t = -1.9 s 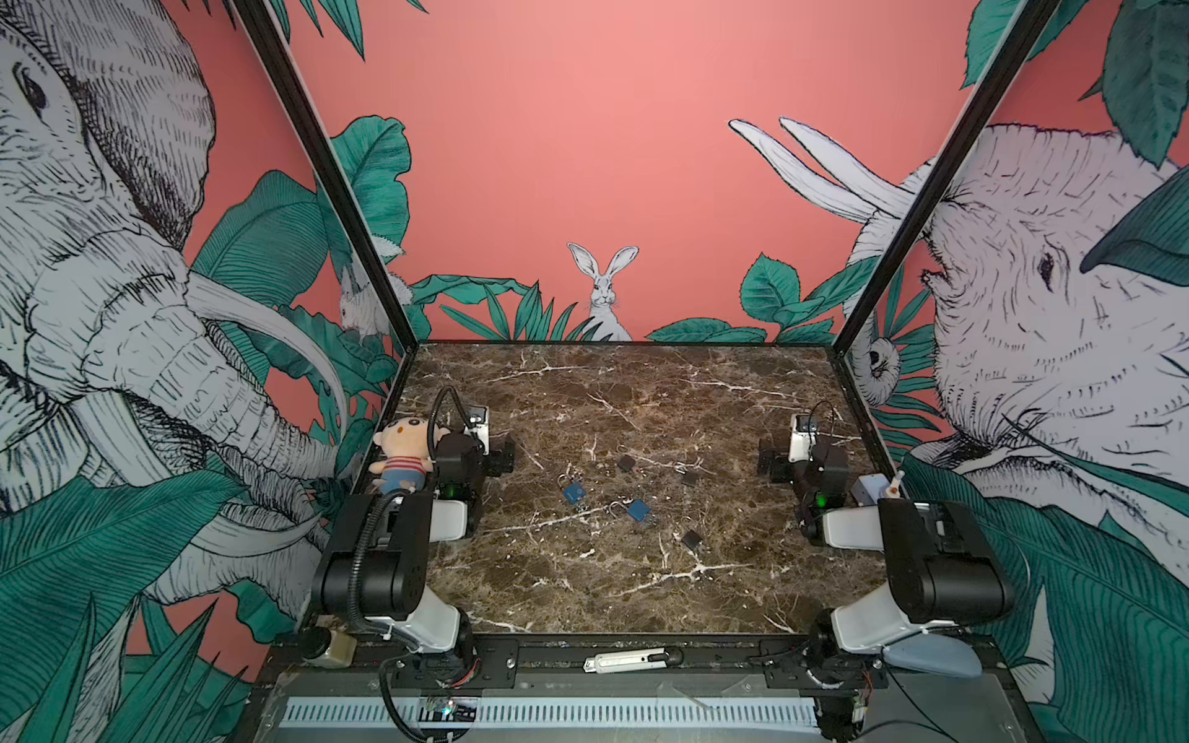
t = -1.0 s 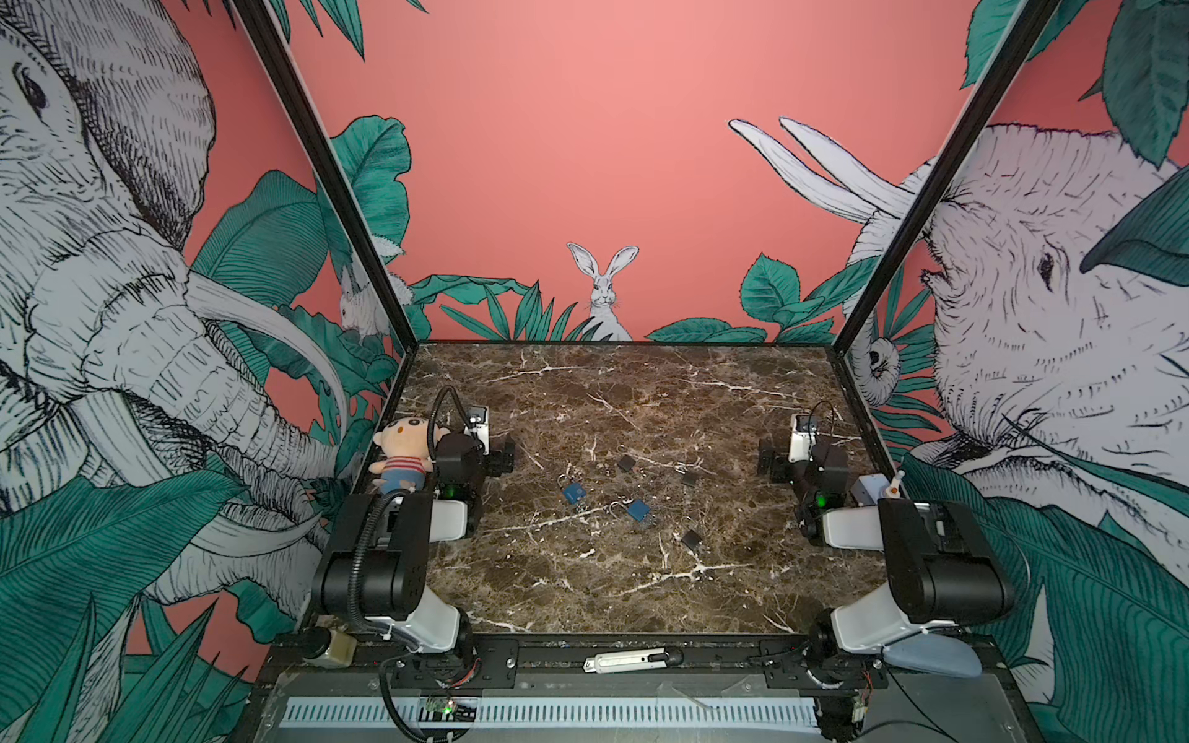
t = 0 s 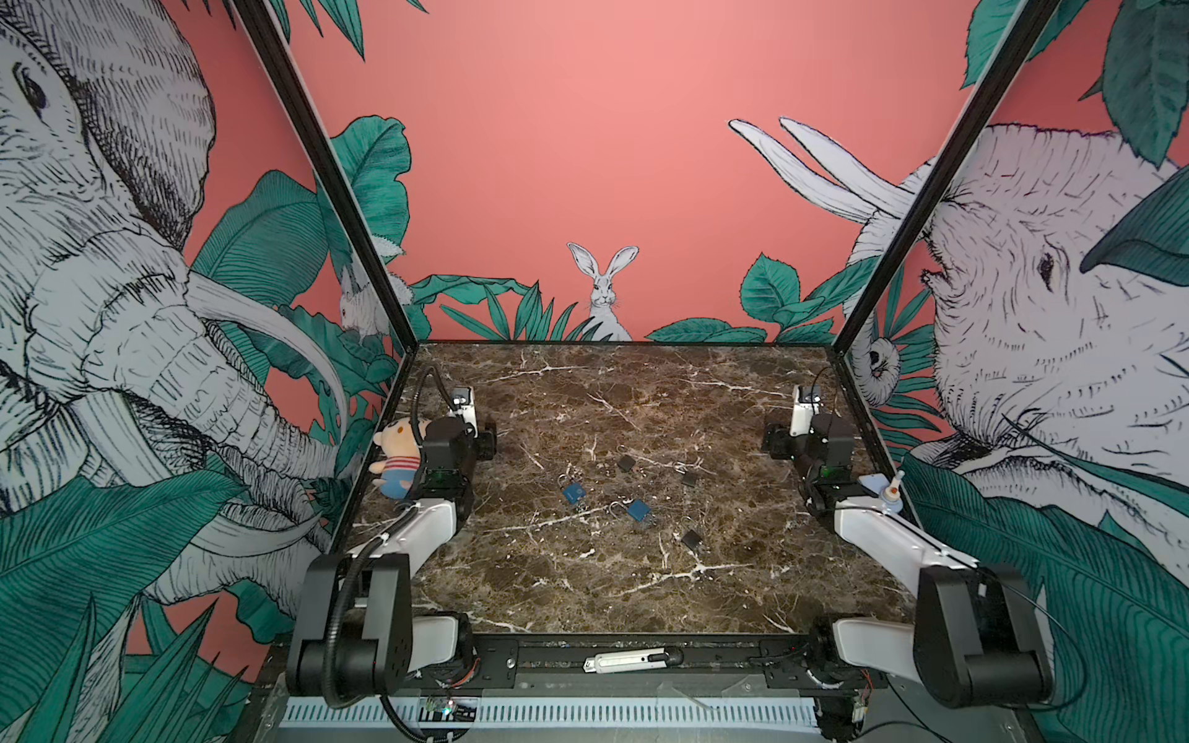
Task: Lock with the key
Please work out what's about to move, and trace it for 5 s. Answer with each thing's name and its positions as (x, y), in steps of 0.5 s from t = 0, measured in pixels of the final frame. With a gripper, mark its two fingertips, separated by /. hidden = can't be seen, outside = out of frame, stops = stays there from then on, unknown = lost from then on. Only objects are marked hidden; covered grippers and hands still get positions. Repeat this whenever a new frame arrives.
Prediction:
robot's left gripper: (457, 418)/(488, 418) (475, 414)/(501, 411) (494, 423)/(519, 422) (495, 425)/(519, 424) (495, 425)/(518, 424) (494, 426)/(517, 425) (496, 426)/(515, 426) (497, 428)/(515, 427) stops
robot's right gripper: (764, 416)/(800, 417) (696, 459)/(721, 453) (674, 477)/(697, 471) (664, 484)/(685, 479) (669, 482)/(690, 475) (664, 484)/(685, 477) stops

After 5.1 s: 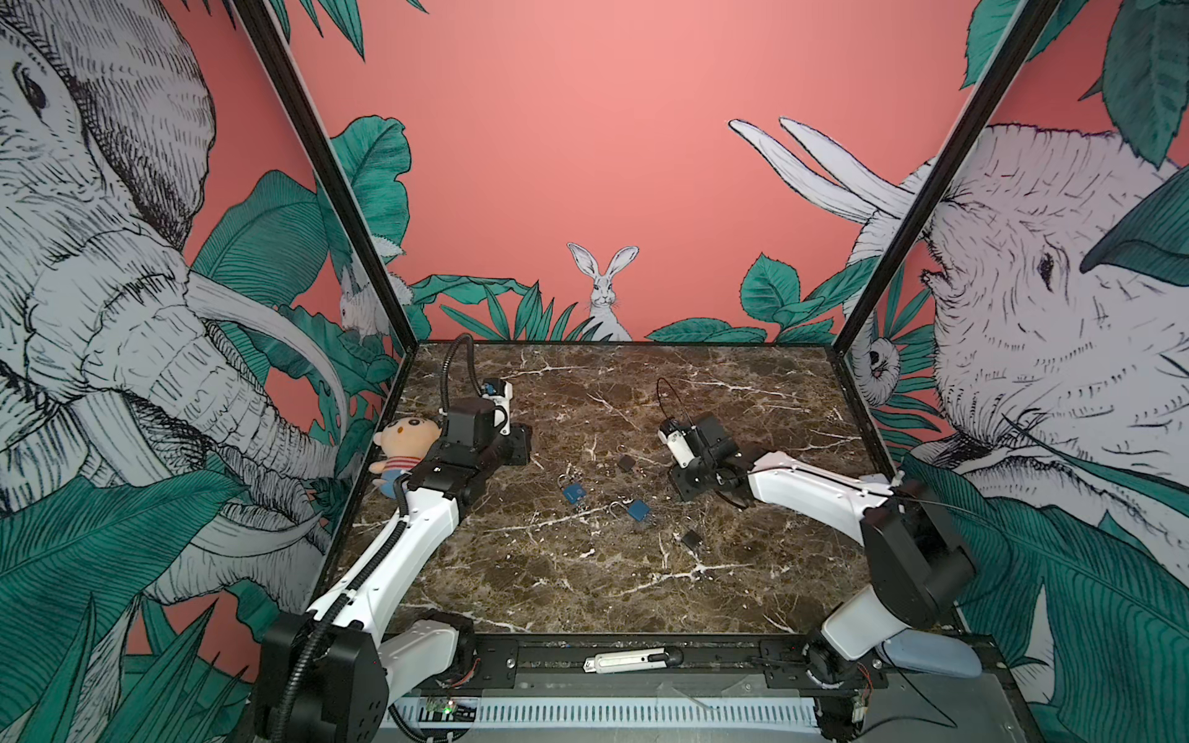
small black padlock with key: hidden (665, 470) (648, 476) (646, 475) (643, 474) (643, 474) (643, 474) (643, 474) (643, 474) (641, 471) (642, 461)
robot's left gripper: (517, 430)/(531, 430) (579, 452)/(592, 452) (622, 448)/(634, 448) (634, 455)/(646, 456) (640, 455)/(649, 455) (644, 453)/(650, 453) (647, 452)/(649, 452) (648, 454)/(653, 454) (652, 453)/(655, 453) (655, 451)/(656, 451) (655, 439)/(656, 439)
robot's right gripper: (671, 478)/(680, 473) (659, 475)/(667, 469) (646, 487)/(654, 479) (642, 486)/(650, 478) (641, 483)/(648, 474) (640, 482)/(648, 474) (642, 483)/(650, 474) (642, 482)/(650, 474) (643, 482)/(651, 474) (643, 480)/(652, 472) (651, 477)/(668, 463)

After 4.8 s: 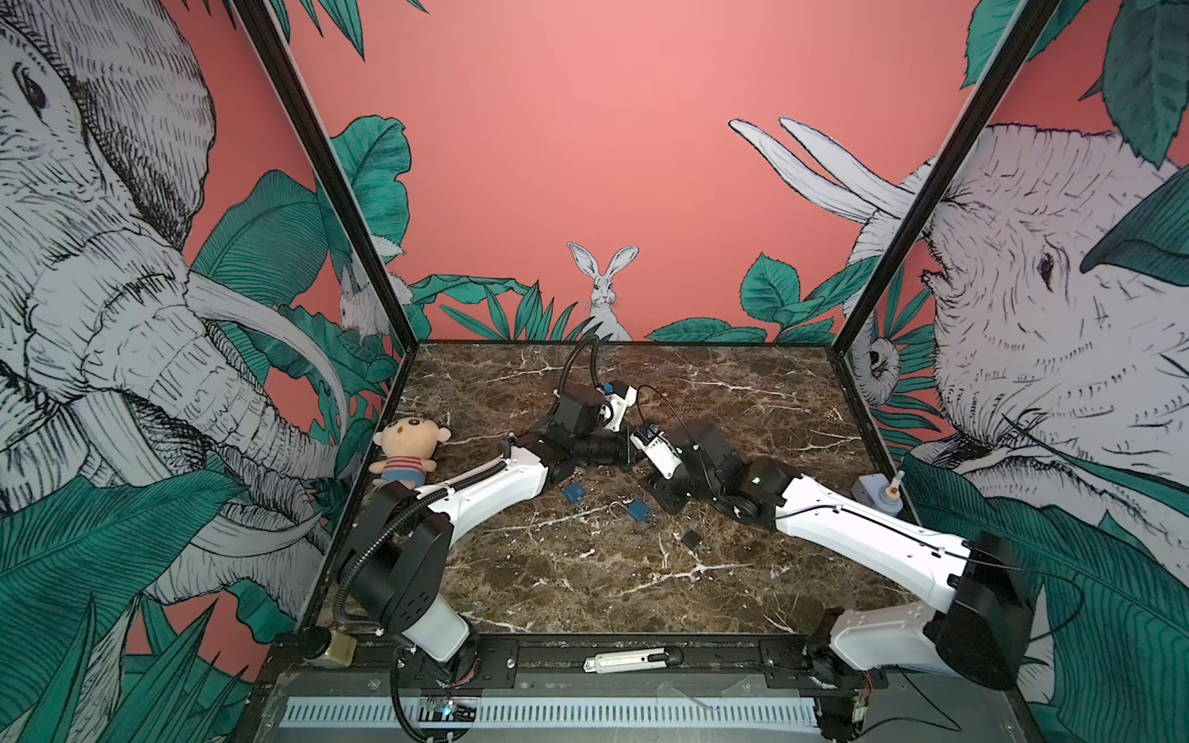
small black padlock with key: (639, 468) (646, 450) (653, 432) (656, 423) (657, 420) (658, 419) (656, 416) (662, 419) (659, 451) stops
robot's left gripper: (656, 446)/(657, 446) (654, 427)/(655, 426) (654, 411)/(655, 410) (654, 402)/(655, 401) (656, 401)/(657, 400) (657, 398)/(658, 398) (658, 397)/(658, 396) (629, 396)/(641, 389) (635, 409)/(640, 411) (651, 435)/(654, 437) (651, 443)/(653, 444)
robot's right gripper: (639, 482)/(655, 467) (678, 456)/(695, 447) (670, 450)/(681, 442) (662, 438)/(671, 431) (658, 432)/(667, 425) (657, 431)/(665, 424) (656, 424)/(657, 423) (662, 433)/(664, 432) (663, 468)/(665, 466) stops

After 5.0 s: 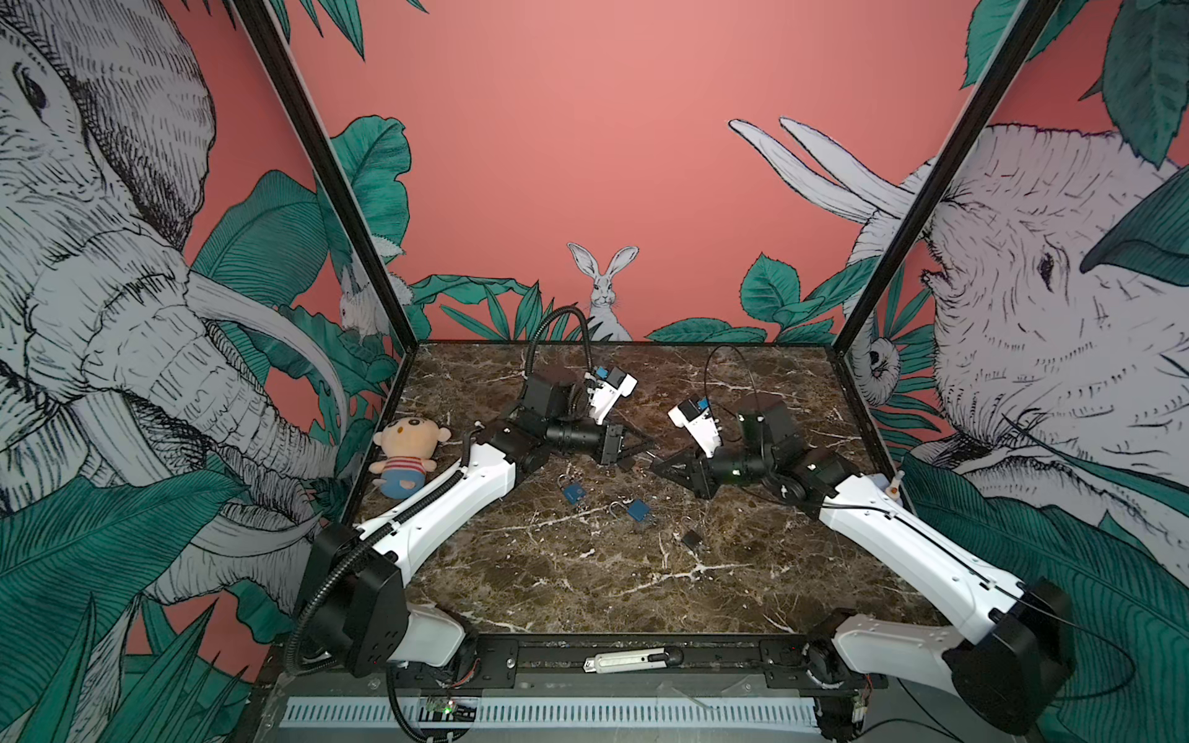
robot's left gripper: (651, 443)/(653, 444) (652, 443)/(655, 445) (647, 443)/(653, 446) (632, 437)/(640, 441) (627, 438)/(634, 442) (631, 439)/(637, 442) stops

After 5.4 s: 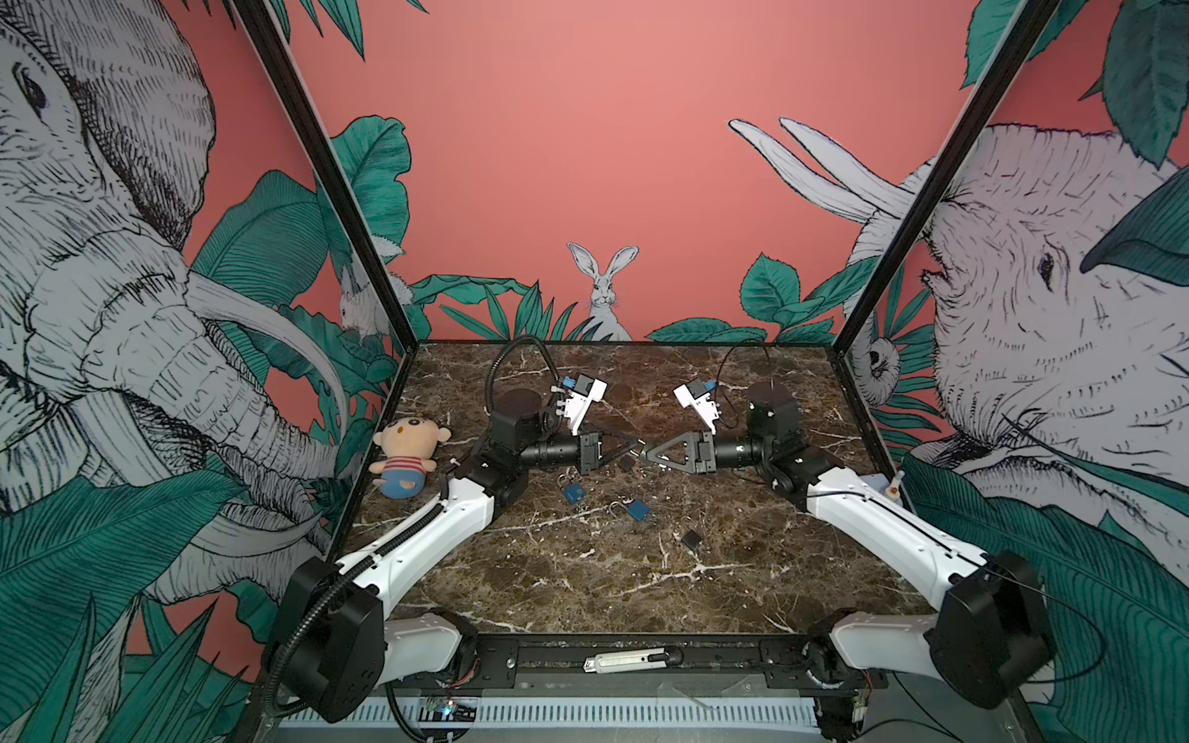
small black padlock with key: (648, 451) (648, 451) (650, 451) (651, 451) (649, 451) (648, 451) (648, 453) (648, 450) (650, 435) (649, 427) (648, 424)
robot's left gripper: (638, 447)/(639, 447) (641, 446)/(642, 446) (644, 442)/(645, 443) (642, 441)/(643, 441) (641, 441)/(642, 442) (641, 442)/(642, 443) (640, 442)/(641, 442) (638, 440)/(639, 440) (640, 423)/(641, 423) (642, 417)/(643, 417) (641, 413)/(641, 413)
robot's right gripper: (647, 458)/(647, 458) (646, 456)/(646, 456) (649, 456)/(649, 456) (648, 457)/(648, 457) (647, 457)/(647, 457) (646, 457)/(646, 457) (646, 456)/(647, 455) (671, 428)/(674, 424) (681, 437)/(683, 434) (667, 443)/(668, 442) (665, 438)/(666, 436)

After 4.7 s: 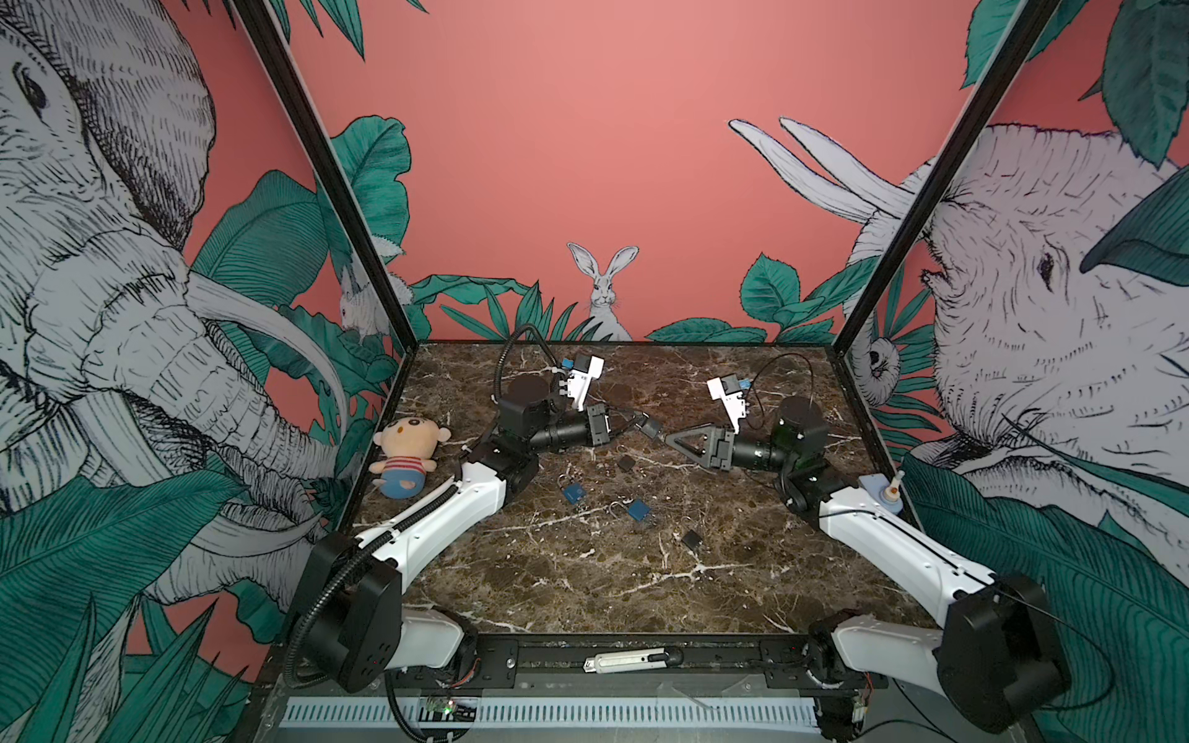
small black padlock with key: (648, 425) (648, 424) (648, 424) (648, 424) (648, 420) (663, 428) (678, 436) (695, 448) (703, 448) (709, 452) (711, 456)
robot's left gripper: (642, 416)/(642, 416) (640, 413)/(641, 413) (640, 415)/(641, 415) (639, 413)/(640, 413) (640, 410)/(641, 410) (641, 411)/(641, 411) (636, 398)/(636, 398) (693, 436)/(693, 436) (705, 436)/(706, 435) (707, 441)/(708, 441) (698, 445)/(707, 443)
robot's right gripper: (666, 442)/(667, 440) (664, 438)/(666, 435) (664, 437)/(668, 433) (665, 437)/(668, 433) (661, 439)/(661, 439) (674, 445)/(674, 445) (706, 445)/(706, 445) (750, 444)/(750, 444) stops

